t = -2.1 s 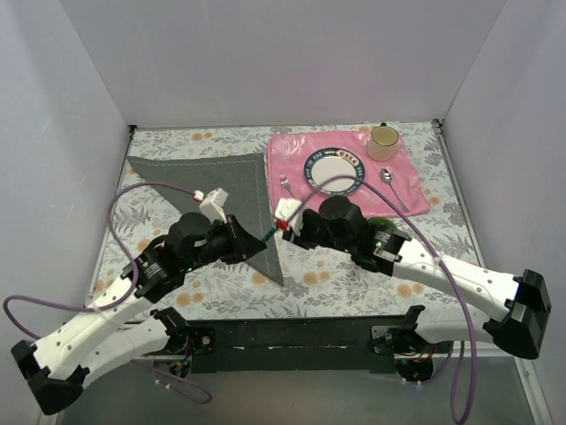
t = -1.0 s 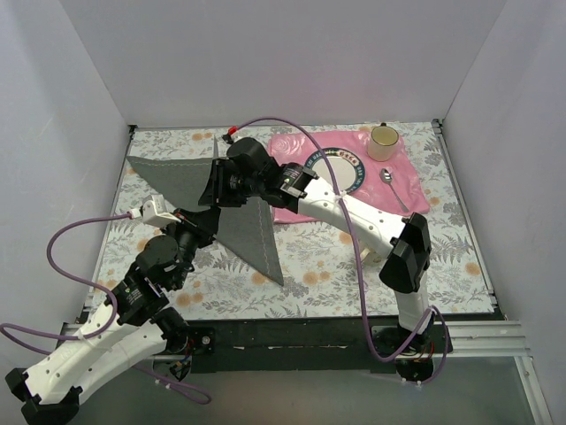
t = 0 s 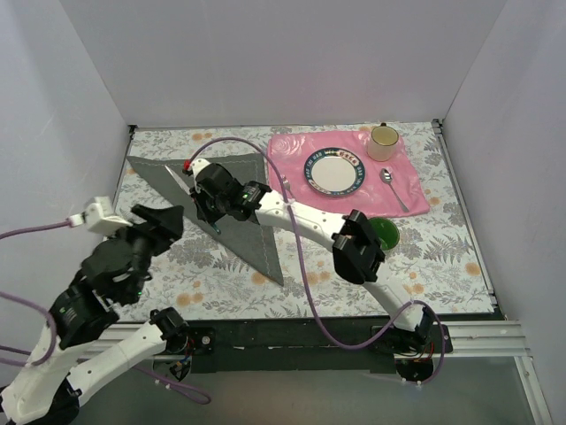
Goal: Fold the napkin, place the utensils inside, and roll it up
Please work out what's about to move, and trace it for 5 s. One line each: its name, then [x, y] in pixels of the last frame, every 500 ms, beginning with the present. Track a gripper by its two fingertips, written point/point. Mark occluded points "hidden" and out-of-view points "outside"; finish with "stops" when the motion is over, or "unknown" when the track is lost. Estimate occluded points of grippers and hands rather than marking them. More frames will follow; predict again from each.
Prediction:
knife with teal handle: [193, 199] [186, 200] [186, 203] [191, 208] stops
robot's left gripper: [162, 216]/[180, 204] [136, 215]/[153, 202] [140, 216]/[157, 203] [138, 215]/[154, 203] [137, 215]/[154, 203] [160, 213]/[182, 195] [193, 181]/[216, 163] [151, 182]/[160, 161] [140, 176]/[148, 155] [131, 172]/[140, 154] [135, 177]/[141, 167]
robot's right gripper: [200, 215]/[202, 214] [196, 216]/[197, 215] [197, 214]/[198, 213] [197, 213]/[200, 209] [196, 216]/[201, 211] [199, 212]/[208, 205] [251, 196]/[259, 190] [264, 258]/[266, 256] [269, 271]/[270, 271] [278, 282]/[278, 282] [283, 281]/[283, 281]

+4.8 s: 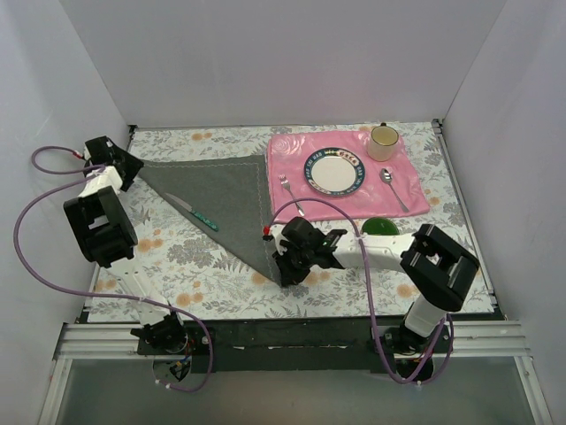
gray cloth napkin: [224, 202] [224, 202] [224, 203] [224, 203] [224, 201] [227, 203] [230, 206] stops
robot's left gripper: [133, 180]/[141, 166] [135, 179]/[141, 170] [134, 177]/[139, 170] [136, 170]/[137, 168] [140, 157]/[141, 156] [184, 180]/[185, 179] [195, 208]/[198, 206] [191, 205]/[206, 191] [201, 211]/[206, 204] [208, 223]/[210, 220] [201, 212]/[206, 205]
robot's right gripper: [282, 283]/[282, 283] [282, 279]/[282, 279] [284, 275]/[284, 275] [286, 275]/[286, 275] [284, 273]/[284, 273] [289, 277]/[289, 277] [288, 278]/[288, 278] [288, 280]/[288, 280] [271, 268]/[271, 268] [279, 269]/[279, 269] [278, 268]/[278, 268]

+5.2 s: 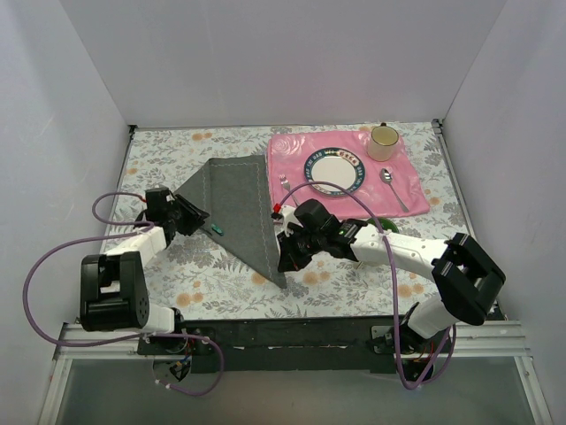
gray cloth napkin: [233, 208] [233, 208] [233, 208] [233, 208] [233, 208] [233, 208] [233, 208] [233, 208] [230, 204] [225, 198] [223, 196]
robot's left gripper: [204, 221]/[209, 214] [207, 215]/[218, 207] [274, 271]/[288, 278] [273, 281]/[288, 288] [275, 280]/[289, 285] [280, 280]/[295, 286] [278, 279]/[293, 285] [283, 279]/[288, 281] [276, 266]/[278, 267] [224, 204]/[227, 204] [203, 190]/[205, 189]
robot's right gripper: [278, 269]/[278, 269] [289, 257]/[290, 256] [333, 226]/[336, 224] [336, 227]/[340, 225] [335, 230]/[340, 228] [335, 231]/[339, 229] [335, 232]/[339, 231] [335, 235]/[339, 234] stops

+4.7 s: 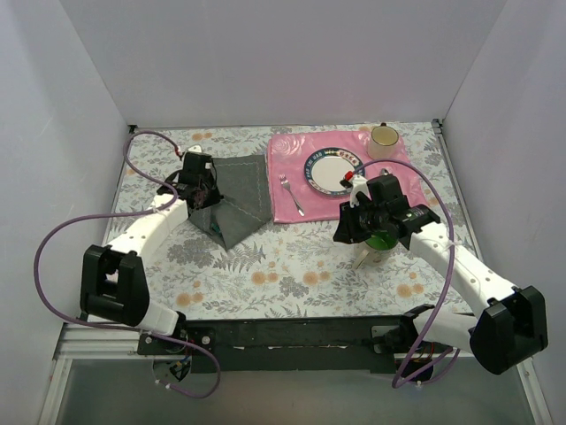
robot's left gripper: [215, 198]/[217, 197] [203, 186]/[205, 185] [192, 183]/[194, 182] [182, 184]/[184, 183] [175, 191]/[177, 190] [176, 194]/[178, 193] [158, 183]/[175, 173] [182, 185]/[185, 182] [184, 196]/[187, 193] [184, 186]/[186, 183] [176, 197]/[180, 195]
robot's right gripper: [334, 237]/[337, 236] [334, 238]/[337, 236] [333, 237]/[336, 236] [332, 237]/[335, 236] [332, 238]/[335, 237] [331, 239]/[334, 237] [289, 234]/[293, 231] [247, 199]/[249, 198] [244, 206]/[246, 206] [243, 198]/[247, 197] [247, 194]/[251, 193]

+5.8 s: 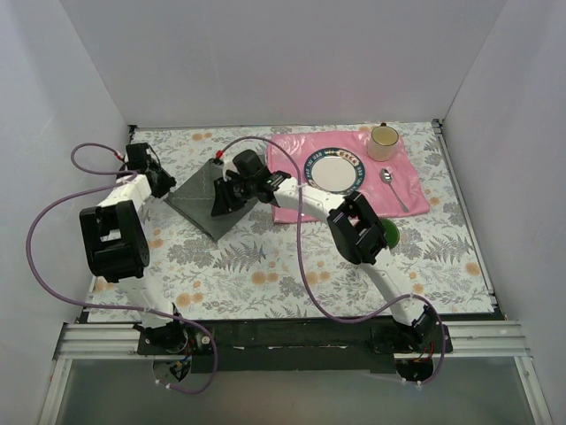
robot's left gripper: [169, 189]/[173, 184] [169, 195]/[173, 191] [171, 199]/[175, 195] [169, 198]/[173, 193] [165, 194]/[173, 185] [190, 232]/[197, 217] [193, 224]/[198, 214] [195, 229]/[200, 218] [196, 226]/[198, 220] [197, 225]/[198, 223] [198, 222]/[198, 220]
robot's right gripper: [212, 214]/[216, 211] [203, 225]/[204, 224] [208, 229]/[209, 229] [205, 232]/[206, 232] [203, 229]/[207, 226] [223, 218]/[233, 208] [233, 229]/[243, 220] [226, 221]/[235, 212] [219, 227]/[229, 216] [208, 235]/[219, 215] [204, 235]/[214, 215]

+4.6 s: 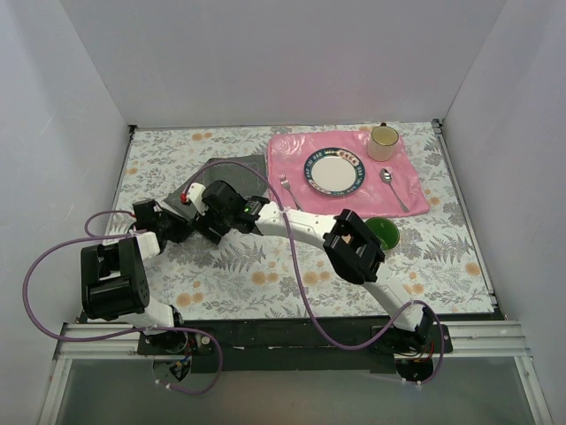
robot's left gripper: [197, 224]/[198, 222] [197, 222]/[198, 220] [195, 228]/[200, 218] [198, 224]/[198, 222] [199, 224]/[199, 223] [199, 223]/[200, 221] [198, 221]/[199, 220] [189, 227]/[198, 207] [193, 225]/[200, 204] [196, 220]/[197, 215] [197, 219]/[198, 217]
robot's right gripper: [207, 234]/[218, 214] [205, 236]/[215, 217] [216, 232]/[228, 215] [206, 230]/[218, 211] [204, 242]/[214, 222] stops

